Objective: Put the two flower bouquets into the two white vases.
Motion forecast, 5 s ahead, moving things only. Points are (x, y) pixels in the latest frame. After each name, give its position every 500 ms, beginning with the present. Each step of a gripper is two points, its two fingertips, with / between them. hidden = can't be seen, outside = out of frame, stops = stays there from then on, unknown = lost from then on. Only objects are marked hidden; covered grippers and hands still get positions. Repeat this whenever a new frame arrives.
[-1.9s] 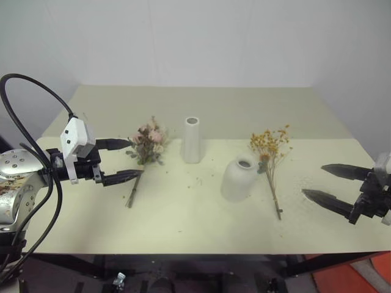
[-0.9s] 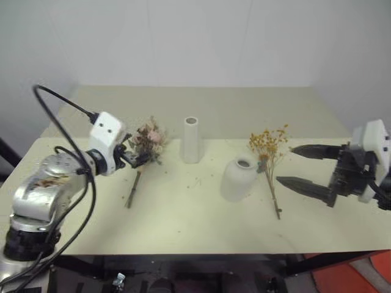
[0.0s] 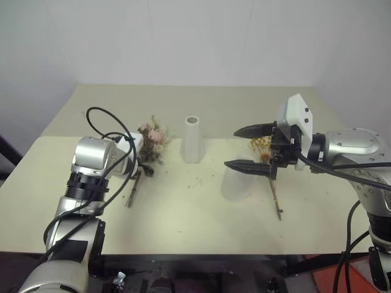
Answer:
pink rose bouquet: (146, 153) (149, 151) (141, 125) (128, 24) (147, 27) (158, 35) (159, 43) (176, 48) (190, 55) (199, 64) (199, 71)
left gripper: (132, 170)/(151, 173) (139, 169)/(144, 170) (137, 143)/(141, 144) (134, 54)/(139, 54) (162, 48)/(166, 47) (175, 56)/(178, 55) (177, 68)/(180, 67) (188, 76)/(192, 75) (197, 88)/(201, 88) (202, 98)/(207, 100) (200, 96)/(211, 106)
right gripper: (233, 134)/(224, 163) (235, 134)/(224, 162) (244, 129)/(230, 156) (258, 125)/(238, 150) (270, 128)/(246, 152) (274, 129)/(249, 152) (278, 128)/(253, 152) (280, 131)/(255, 153) (283, 129)/(258, 151) stops

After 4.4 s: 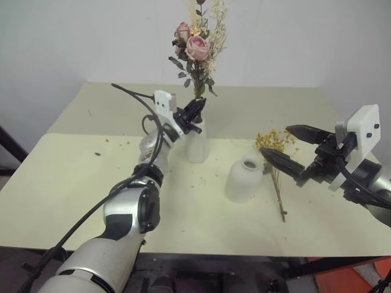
pink rose bouquet: (199, 63) (199, 70) (199, 76) (198, 83) (189, 85) (185, 84) (183, 84) stops
yellow flower bouquet: (274, 164) (274, 164) (274, 164) (273, 164) (269, 162) (269, 162) (269, 162) (267, 161) (266, 158) (300, 85) (306, 46)
left gripper: (202, 98)/(206, 98) (201, 97)/(210, 105) (199, 95)/(214, 111) (193, 91)/(212, 115) (167, 84)/(180, 110) (123, 96)/(131, 125) (192, 148)/(188, 182) (203, 154)/(199, 187) (202, 156)/(199, 189) (200, 152)/(198, 185) (199, 148)/(198, 180)
right gripper: (285, 128)/(260, 149) (283, 129)/(258, 150) (281, 131)/(256, 152) (279, 132)/(255, 153) (280, 133)/(255, 154) (288, 134)/(261, 152) (310, 158)/(287, 166) (275, 178)/(262, 184) (271, 175)/(266, 179) (289, 112)/(286, 114) (282, 79)/(278, 80)

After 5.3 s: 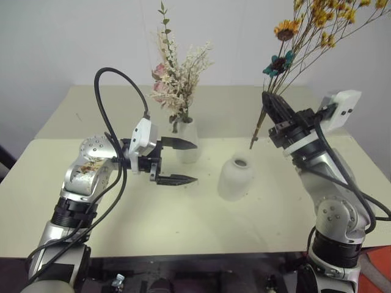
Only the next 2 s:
yellow flower bouquet: (294, 56) (289, 74) (282, 92) (270, 111) (259, 129)
left gripper: (197, 147)/(198, 179) (195, 148)/(196, 180) (193, 148)/(193, 179) (188, 144)/(189, 175) (182, 141)/(185, 172)
right gripper: (266, 92)/(262, 93) (256, 111)/(253, 112) (253, 129)/(247, 132) (275, 142)/(260, 152) (296, 154)/(272, 172)

